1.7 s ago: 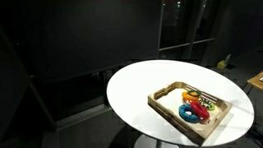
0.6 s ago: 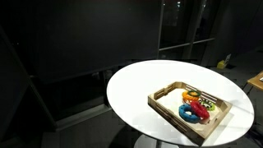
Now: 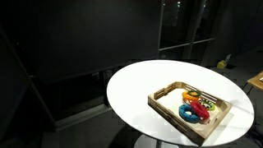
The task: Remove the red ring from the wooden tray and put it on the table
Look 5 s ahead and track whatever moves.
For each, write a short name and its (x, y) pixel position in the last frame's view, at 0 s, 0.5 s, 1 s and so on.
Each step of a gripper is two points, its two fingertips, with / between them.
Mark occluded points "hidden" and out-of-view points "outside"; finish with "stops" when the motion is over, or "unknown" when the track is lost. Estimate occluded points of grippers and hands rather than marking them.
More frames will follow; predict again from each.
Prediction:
gripper: outside outside outside outside/(249, 53) outside/(249, 54) (261, 55)/(241, 61) (244, 62)/(224, 67) (230, 81)/(211, 85) (226, 95)/(207, 101) (225, 103)/(206, 109) (224, 103)/(206, 109)

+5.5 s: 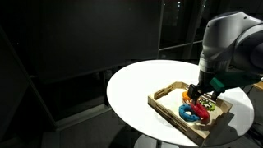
red ring: (200, 110) (200, 110) (200, 110) (199, 109) (198, 102) (201, 90) (208, 80) (217, 81) (221, 88) (222, 93) (221, 93)
gripper: (213, 101)/(195, 104) (208, 104)/(190, 106) (202, 108)/(187, 109) (196, 109)/(190, 109) (194, 103)/(188, 103) (196, 89)/(191, 88) (205, 80)/(200, 79) (214, 81)/(209, 80) (219, 88)/(213, 87) (220, 92)/(214, 91) (223, 92)/(208, 90)

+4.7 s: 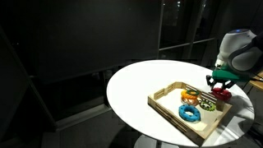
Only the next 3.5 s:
gripper: (221, 92)/(212, 91) (224, 91)/(206, 89) (222, 86)/(204, 84) (220, 85)/(202, 83) (225, 84)/(206, 84) (233, 78)/(213, 80) (240, 71)/(221, 73) (244, 63)/(226, 65)

